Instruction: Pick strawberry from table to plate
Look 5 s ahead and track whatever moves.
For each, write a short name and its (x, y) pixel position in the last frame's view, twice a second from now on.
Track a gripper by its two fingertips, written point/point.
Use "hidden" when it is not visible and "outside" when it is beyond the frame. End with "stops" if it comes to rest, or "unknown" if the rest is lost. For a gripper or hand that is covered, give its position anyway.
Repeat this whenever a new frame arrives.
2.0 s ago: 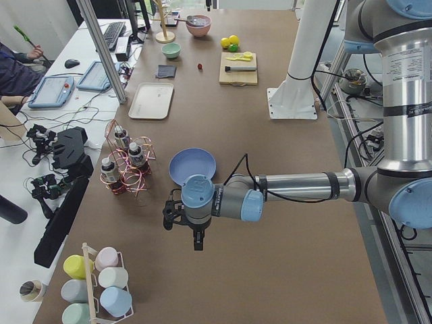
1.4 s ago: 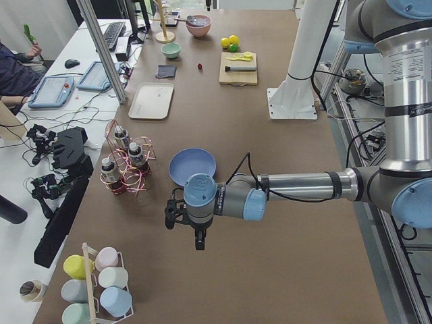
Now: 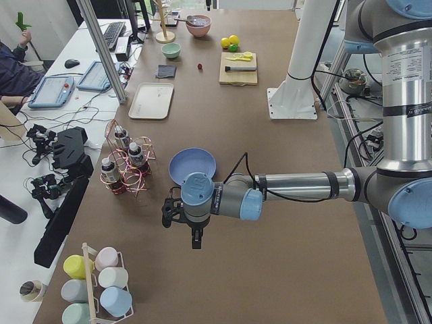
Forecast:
blue plate: (192, 167) (192, 167) (192, 167) (192, 167) (192, 167) (192, 167) (192, 167) (193, 164) (191, 145) (187, 119) (194, 103)
robot's left gripper: (197, 243)/(199, 219) (189, 240)/(192, 215) (175, 223)/(182, 200) (175, 208)/(181, 187) (182, 201)/(185, 182) (182, 198)/(185, 180) (187, 195)/(189, 180) (189, 187)/(190, 183) (186, 168)/(186, 168) (186, 137)/(186, 136) (194, 115)/(194, 115)
robot's right gripper: (210, 13)/(211, 8) (209, 13)/(210, 8) (204, 12)/(204, 7) (200, 21)/(200, 15) (201, 28)/(200, 22) stops

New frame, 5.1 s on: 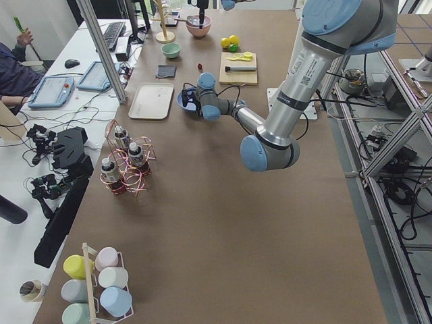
green-handled reacher stick: (30, 44) (31, 42) (32, 41) (34, 40) (35, 41) (37, 42) stops
robot's left gripper: (197, 114)/(197, 113) (201, 112)/(201, 111) (194, 119)/(194, 109) (180, 142)/(184, 126) (171, 176)/(177, 156) (170, 185)/(177, 165) (169, 186)/(176, 166) (168, 189)/(175, 168) (164, 208)/(170, 186) (162, 229)/(168, 204) (166, 238)/(171, 211)
robot's right gripper: (201, 31)/(201, 25) (202, 32)/(201, 26) (201, 38)/(201, 32) (199, 51)/(200, 45) (200, 61)/(201, 55) (199, 68)/(200, 62) (200, 71)/(200, 65) (199, 71)/(200, 68) (195, 74)/(196, 71) (197, 84)/(198, 81) (199, 94)/(200, 92)

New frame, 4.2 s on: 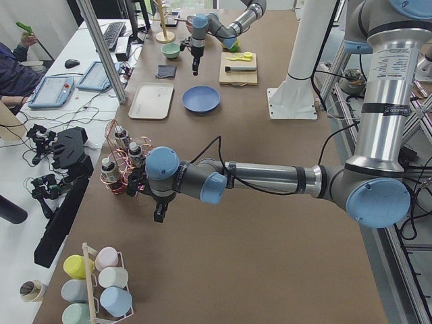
robot's left gripper: (162, 217)/(169, 193) (164, 233)/(169, 207) (168, 239)/(173, 213) (169, 240)/(174, 214) (169, 241)/(173, 214) (168, 241)/(173, 214) (168, 241)/(173, 214) (168, 239)/(173, 212) (168, 237)/(173, 210) (169, 237)/(174, 210) (173, 242)/(178, 215)
robot's right gripper: (195, 77)/(196, 74) (198, 88)/(199, 86) (200, 97)/(201, 94) (203, 100)/(204, 97) (203, 100)/(204, 98) (202, 101)/(204, 98) (200, 101)/(203, 94) (188, 88)/(192, 80) (179, 56)/(180, 49) (185, 27)/(184, 20) (200, 9)/(198, 2)

